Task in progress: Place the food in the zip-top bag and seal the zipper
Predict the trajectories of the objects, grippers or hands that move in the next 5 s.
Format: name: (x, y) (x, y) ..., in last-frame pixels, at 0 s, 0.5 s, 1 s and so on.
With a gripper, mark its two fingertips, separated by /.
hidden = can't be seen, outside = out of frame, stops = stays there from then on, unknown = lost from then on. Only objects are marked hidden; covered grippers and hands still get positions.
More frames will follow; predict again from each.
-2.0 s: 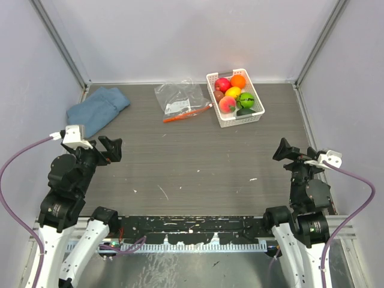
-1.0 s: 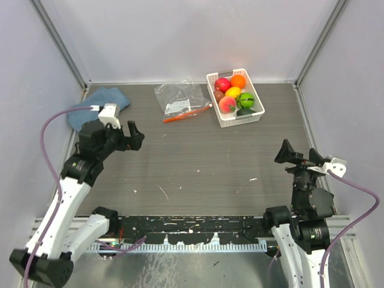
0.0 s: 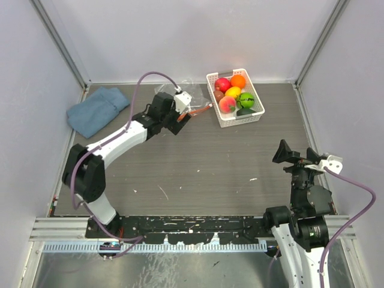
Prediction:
clear zip-top bag with orange zipper: (182, 101) (182, 101) (182, 101) (177, 101) (171, 105) (163, 118) (166, 129) (171, 134) (175, 136) (177, 136) (177, 140)
robot's left gripper: (163, 111)/(179, 124) (174, 109)/(185, 123) (178, 111)/(183, 119) (177, 115)/(178, 116) (168, 112)/(168, 113) (162, 125)/(162, 125) (170, 140)/(171, 139) (176, 143)/(177, 143) (178, 144)/(179, 144) (176, 142)/(178, 142) (170, 140)/(177, 140)
robot's right gripper: (283, 139)/(308, 146) (282, 138)/(306, 145) (280, 138)/(304, 144) (269, 137)/(293, 141) (244, 137)/(265, 135) (212, 140)/(229, 135) (192, 137)/(208, 134) (182, 133)/(196, 132) (182, 136)/(191, 136) (187, 140)/(187, 140) (182, 144)/(182, 144)

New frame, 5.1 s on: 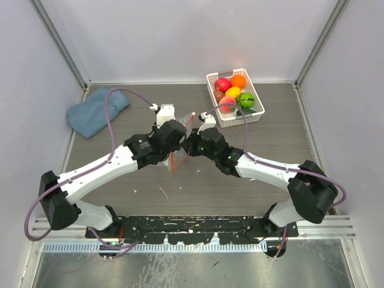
clear zip-top bag with orange zipper: (177, 142) (173, 139) (165, 132) (173, 136) (171, 136) (170, 137) (168, 137) (160, 134) (159, 143) (157, 146) (155, 146)
robot's left gripper: (169, 139)/(176, 139) (164, 139)/(165, 139) (152, 134)/(153, 134) (158, 140)/(165, 140) (160, 141)/(177, 141) (162, 141)/(181, 142) (156, 137)/(159, 137) (150, 132)/(151, 132) (155, 140)/(156, 140) (154, 139)/(154, 139) (152, 138)/(152, 138)
robot's right gripper: (182, 144)/(182, 144) (186, 142)/(186, 142) (192, 135)/(192, 135) (184, 137)/(185, 137) (183, 138)/(183, 138) (182, 138)/(183, 138) (184, 140)/(184, 140) (185, 141)/(185, 141) (178, 142)/(181, 141) (174, 139)/(184, 137) (206, 121)/(221, 119)

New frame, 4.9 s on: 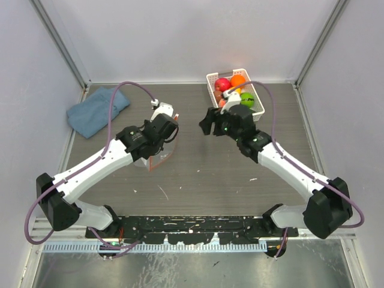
clear zip-top bag with orange zipper: (155, 146) (153, 145) (153, 145) (153, 146) (154, 147) (156, 148) (158, 149) (161, 149) (165, 144) (165, 147) (161, 151)
peach: (227, 104) (227, 104) (227, 104) (228, 104) (229, 105) (231, 106) (221, 111) (197, 121) (181, 129) (180, 130) (181, 135)
robot's left gripper: (152, 138)/(153, 138) (149, 137)/(150, 137) (149, 138)/(150, 138) (152, 139)/(152, 139) (154, 139)/(154, 139) (156, 140)/(156, 140) (161, 142)/(161, 142) (164, 143)/(164, 143) (166, 139)/(167, 139) (170, 141)/(171, 141) (169, 143)/(169, 143)
robot's right gripper: (200, 124)/(214, 122) (220, 110)/(238, 111) (218, 100)/(237, 100) (217, 102)/(234, 102) (220, 105)/(236, 105) (224, 104)/(241, 104) (214, 111)/(231, 110) (186, 125)/(200, 118) (174, 132)/(185, 124) (174, 134)/(184, 125) (173, 137)/(184, 129)

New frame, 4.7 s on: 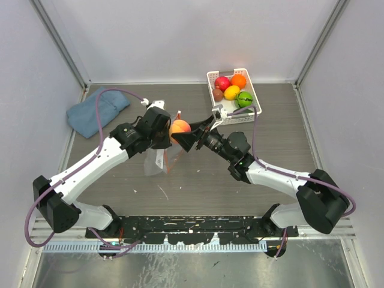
clear zip-top bag with orange zipper: (164, 149) (159, 152) (157, 155) (158, 150) (162, 156) (164, 155) (167, 155) (172, 159) (172, 157) (169, 150) (165, 149)
peach: (180, 130) (181, 140) (181, 145) (185, 146) (186, 148) (186, 149) (186, 150) (175, 161) (167, 163) (167, 154) (162, 153)
robot's left gripper: (169, 142)/(170, 142) (170, 143)/(170, 143) (182, 146)/(182, 146) (184, 147)/(185, 147) (184, 149)/(184, 149) (186, 151)/(187, 151) (188, 151)/(189, 151) (181, 147)/(181, 147) (172, 142)/(172, 142) (165, 137)/(166, 138) (164, 140)/(165, 140)
robot's right gripper: (172, 134)/(183, 126) (174, 143)/(186, 135) (173, 152)/(184, 141) (178, 152)/(191, 142) (178, 156)/(189, 142) (176, 160)/(185, 145) (178, 158)/(189, 144) (179, 157)/(192, 142) (182, 150)/(196, 135) (207, 119)/(228, 112) (227, 104)/(247, 102)

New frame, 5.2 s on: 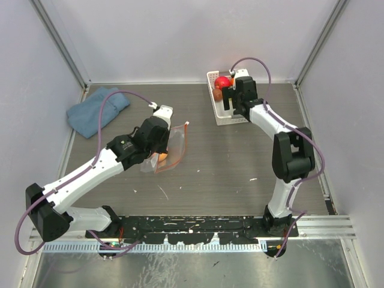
clear zip-top bag with orange zipper: (164, 149) (164, 149) (163, 149) (163, 149) (164, 150) (165, 150) (167, 152) (170, 155) (170, 159) stops
peach: (160, 154) (160, 154) (157, 153) (157, 153) (160, 154) (160, 154) (163, 156) (166, 160) (160, 164) stops
small green toy watermelon: hidden hidden hidden hidden hidden (212, 118) (201, 129) (187, 144) (187, 149) (185, 150) (183, 151)
robot's left gripper: (164, 141)/(165, 141) (166, 141)/(167, 142) (167, 143)/(168, 143) (167, 143)/(168, 143) (167, 142)/(168, 143) (168, 143)/(169, 143) (169, 143)/(170, 144) (173, 145)/(174, 145) (173, 146)/(174, 146) (179, 149)/(180, 149) (183, 150)/(184, 150)
robot's right gripper: (229, 103)/(248, 99) (234, 105)/(251, 98) (235, 105)/(250, 97) (233, 105)/(249, 98) (230, 99)/(249, 93) (211, 113)/(231, 107) (191, 139)/(206, 127) (179, 155)/(188, 138) (180, 158)/(190, 142) (176, 158)/(187, 145) (174, 150)/(186, 143)

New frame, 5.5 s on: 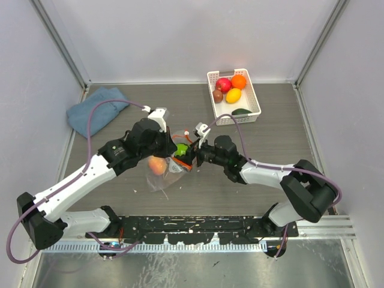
clear zip-top bag with orange zipper: (168, 162) (169, 163) (168, 157) (167, 157) (168, 158) (169, 160) (172, 156) (180, 144) (181, 146) (178, 145) (175, 145)
peach: (157, 165) (160, 167) (159, 158) (158, 159) (158, 162) (158, 164) (163, 159) (180, 144) (182, 145) (175, 147) (170, 148)
small green toy watermelon: (181, 152) (181, 155) (184, 146) (180, 148) (176, 156) (173, 161) (176, 159) (182, 152) (181, 156) (175, 157) (171, 158)
robot's left gripper: (176, 147)/(176, 148) (180, 153)/(181, 153) (181, 153)/(182, 153) (177, 151)/(178, 151) (174, 148)/(175, 148) (173, 149)/(174, 149) (172, 148)/(173, 149) (168, 144)/(168, 145) (166, 146)/(166, 146) (156, 140)/(157, 140) (154, 137)/(165, 139)
robot's right gripper: (175, 161)/(185, 149) (172, 168)/(180, 151) (172, 156)/(184, 141) (172, 152)/(187, 140) (177, 152)/(192, 139) (187, 146)/(204, 137) (194, 146)/(195, 145) (186, 130)/(186, 130) (198, 127)/(198, 127) (191, 127)/(192, 127) (183, 130)/(183, 130)

